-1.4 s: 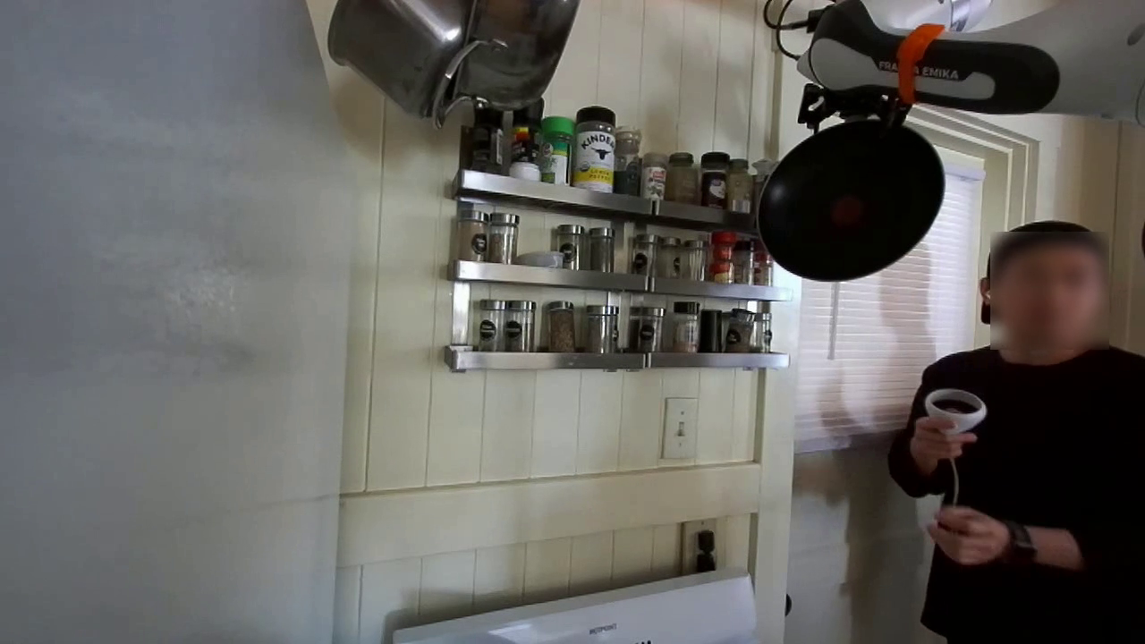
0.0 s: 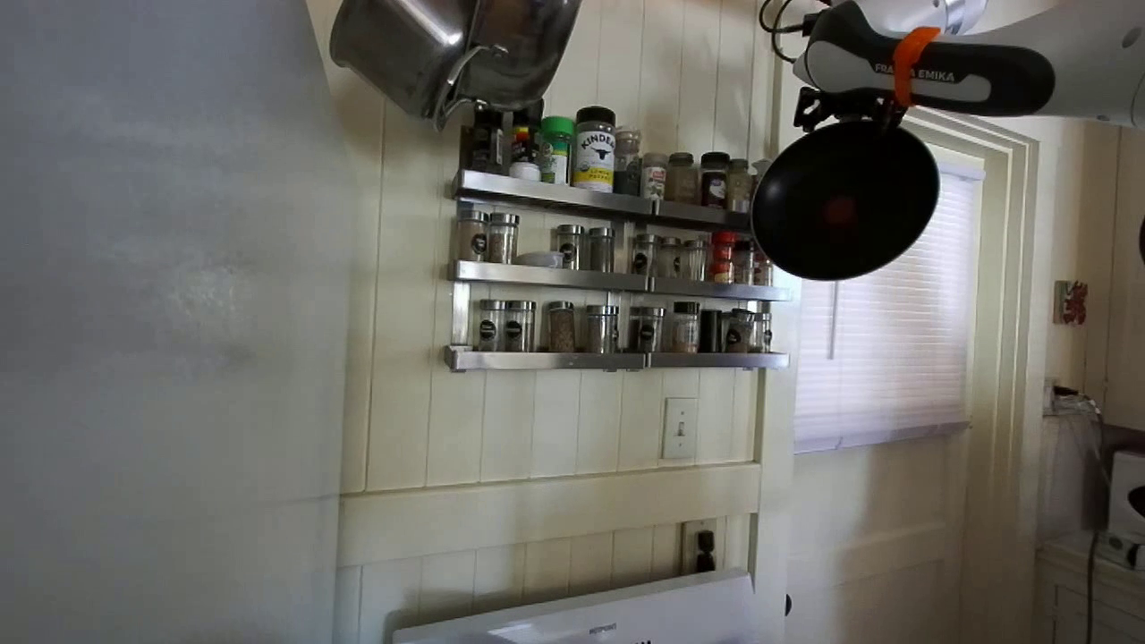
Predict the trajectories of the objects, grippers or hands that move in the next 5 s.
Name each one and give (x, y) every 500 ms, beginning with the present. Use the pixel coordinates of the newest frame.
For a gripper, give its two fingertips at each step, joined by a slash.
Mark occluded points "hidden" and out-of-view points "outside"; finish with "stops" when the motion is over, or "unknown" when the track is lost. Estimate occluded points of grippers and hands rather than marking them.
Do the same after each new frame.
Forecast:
black frying pan: (846, 188) (846, 188) (846, 188) (847, 188) (848, 188) (850, 186) (860, 183) (850, 178) (831, 175) (855, 179) (890, 184)
gripper: (817, 140)/(874, 135) (817, 140)/(874, 135) (817, 140)/(874, 135) (817, 140)/(874, 135) (815, 128)/(872, 125) (813, 115)/(870, 112) (825, 93)/(883, 91) (817, 78)/(877, 75) (800, 84)/(860, 75) (802, 74)/(864, 60) (799, 87)/(861, 67)

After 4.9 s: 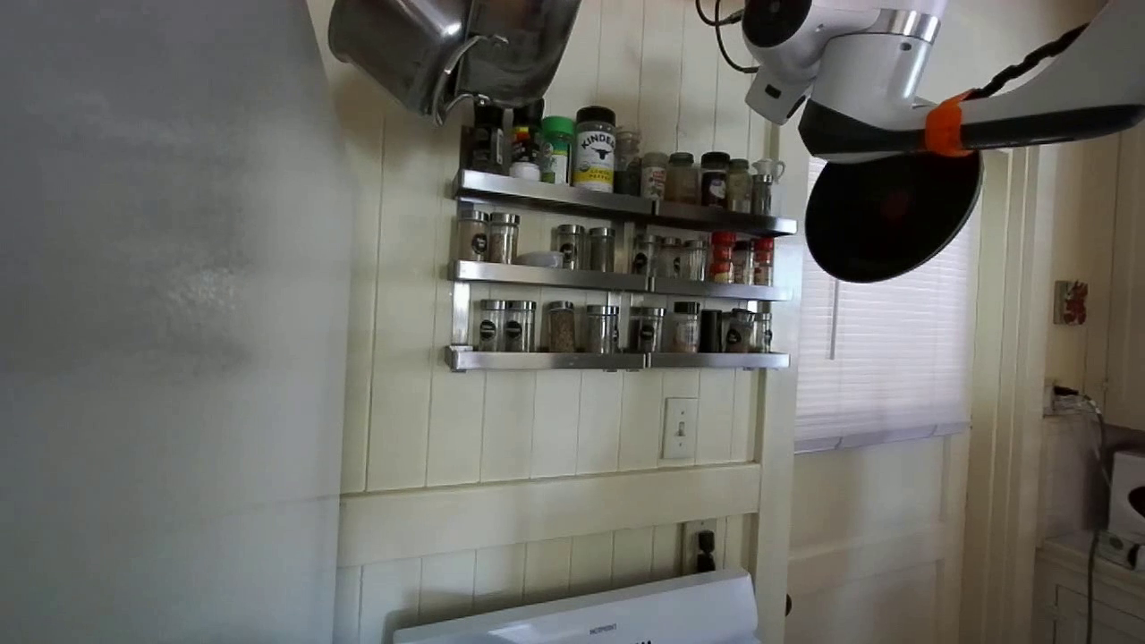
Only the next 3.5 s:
black frying pan: (893, 184) (876, 180) (854, 177) (871, 180) (881, 178) stops
stainless steel pot: (412, 41) (426, 43) (394, 42) (413, 43) (444, 45) (440, 45) stops
gripper: (804, 85)/(866, 66) (798, 93)/(862, 76) (846, 85)/(910, 74) (820, 79)/(876, 79) (837, 133)/(882, 140) (859, 157)/(900, 155) (871, 167)/(914, 166) (923, 213)/(976, 195)

